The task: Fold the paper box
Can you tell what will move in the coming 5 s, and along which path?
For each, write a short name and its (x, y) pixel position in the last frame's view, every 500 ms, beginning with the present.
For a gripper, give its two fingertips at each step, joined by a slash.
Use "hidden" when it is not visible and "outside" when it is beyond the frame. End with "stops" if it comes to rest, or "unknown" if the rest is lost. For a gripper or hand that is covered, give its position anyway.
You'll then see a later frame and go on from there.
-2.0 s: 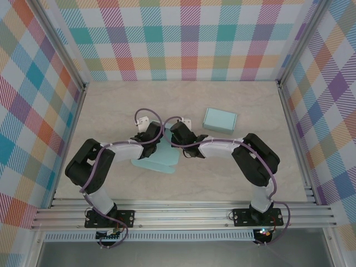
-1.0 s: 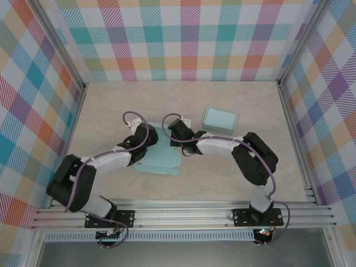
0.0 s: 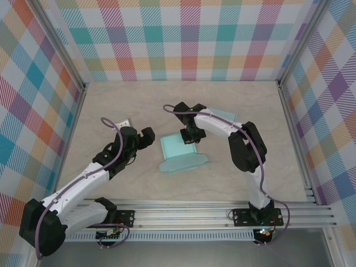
light blue foldable paper box: (181, 151) (183, 149) (184, 148) (187, 148) (190, 147) (187, 149) (187, 149) (187, 149) (188, 147) (191, 145) (196, 143)
robot's left gripper: (132, 138)/(149, 131) (132, 136)/(149, 130) (132, 136)/(149, 130) (131, 137)/(148, 130) (127, 138)/(144, 131) (128, 135)/(143, 130) (147, 133)/(158, 131) (159, 140)/(164, 139) (167, 149)/(171, 148) (184, 158)/(189, 159) (156, 117)/(171, 122)
robot's right gripper: (193, 142)/(194, 141) (194, 145)/(197, 144) (194, 146)/(199, 144) (198, 144)/(199, 144) (199, 142)/(201, 140) (190, 133)/(203, 124) (219, 136)/(234, 135) (214, 170)/(215, 170) (199, 144)/(200, 145) (203, 126)/(205, 126) (224, 128)/(235, 131)

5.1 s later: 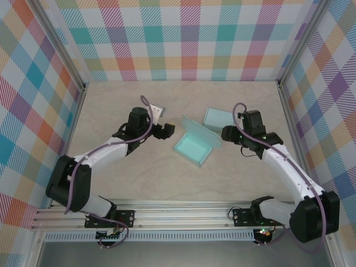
light blue foldable paper box: (196, 143) (196, 143) (197, 143) (197, 140) (196, 136) (194, 129) (194, 124) (196, 119) stops
robot's left gripper: (159, 118)/(173, 126) (177, 114)/(185, 127) (182, 119)/(186, 128) (186, 123)/(186, 123) (183, 123)/(183, 123) (177, 120)/(177, 120) stops
robot's right gripper: (225, 133)/(237, 135) (220, 146)/(232, 146) (214, 145)/(225, 144) (215, 141)/(219, 141) (214, 133)/(217, 132) (208, 122)/(213, 122) (203, 122)/(205, 122) (208, 113)/(214, 113) (208, 109)/(217, 105) (202, 101)/(212, 95) (201, 104)/(207, 100)

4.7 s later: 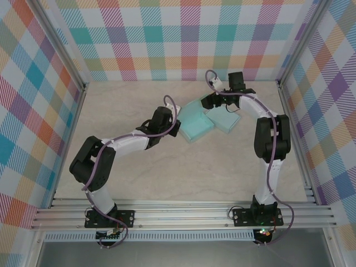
light blue foldable paper box: (196, 119) (196, 118) (190, 117) (183, 118) (177, 120) (176, 122) (175, 124) (173, 127) (173, 129) (177, 131) (177, 131)
robot's left gripper: (176, 120)/(176, 120) (176, 119)/(176, 119) (172, 116)/(172, 116) (165, 114)/(165, 114) (162, 117)/(162, 117) (162, 121)/(162, 121) (162, 122)/(162, 122) (159, 133)/(166, 131) (147, 141)/(165, 136) (138, 139)/(158, 136) (147, 118)/(165, 116)
robot's right gripper: (201, 102)/(209, 97) (203, 103)/(206, 101) (201, 106)/(201, 106) (191, 107)/(191, 107) (188, 113)/(188, 113) (187, 116)/(187, 116) (187, 119)/(187, 119) (186, 133)/(186, 133) (184, 135)/(188, 134) (182, 142)/(198, 139) (188, 116)/(208, 116)

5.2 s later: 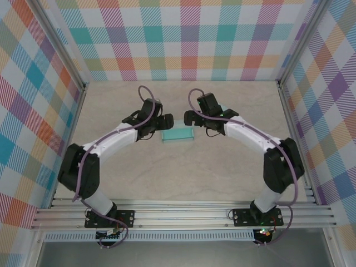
light blue foldable paper box: (177, 131) (176, 132) (174, 134) (173, 135) (180, 128) (182, 127) (182, 125) (182, 128) (183, 141) (185, 151) (186, 151)
robot's left gripper: (153, 121)/(169, 120) (157, 138)/(167, 136) (154, 138)/(167, 136) (146, 131)/(160, 127) (163, 124)/(171, 121) (161, 123)/(170, 119) (139, 122)/(149, 118) (129, 120)/(139, 116) (128, 115)/(139, 113) (140, 114)/(149, 117) (152, 127)/(157, 133)
robot's right gripper: (188, 118)/(207, 119) (188, 138)/(202, 139) (187, 138)/(201, 139) (186, 138)/(201, 133) (182, 151)/(194, 139) (179, 145)/(186, 132) (179, 137)/(182, 131) (178, 130)/(178, 130) (180, 132)/(180, 132) (188, 145)/(188, 145) (187, 140)/(187, 140)

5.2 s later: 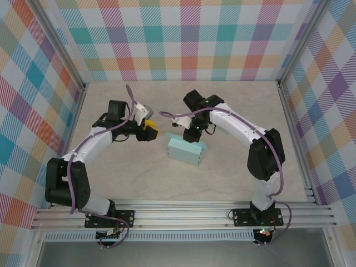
robot's left gripper: (156, 126)/(160, 132) (159, 128)/(162, 135) (164, 134)/(166, 140) (168, 136)/(169, 141) (168, 137)/(168, 137) (169, 134)/(169, 134) stops
robot's right gripper: (186, 140)/(187, 139) (184, 139)/(187, 131) (194, 141)/(202, 135) (198, 153)/(207, 149) (202, 149)/(202, 149) (201, 145)/(201, 145) (202, 140)/(202, 140) stops

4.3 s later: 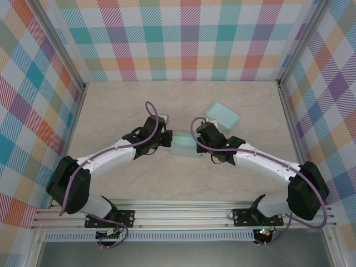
robot's left gripper: (170, 136)/(170, 136) (171, 136)/(171, 136) (170, 136)/(170, 136) (162, 140)/(172, 140) (162, 135)/(174, 133) (163, 138)/(170, 136) (165, 137)/(167, 136) stops
robot's right gripper: (203, 140)/(203, 140) (203, 142)/(203, 142) (202, 141)/(202, 141) (201, 142)/(201, 142) (199, 142)/(199, 142) (198, 141)/(198, 141) (196, 146)/(205, 145) (190, 136)/(209, 138) (189, 139)/(204, 142) (194, 140)/(202, 142) (196, 140)/(203, 143)

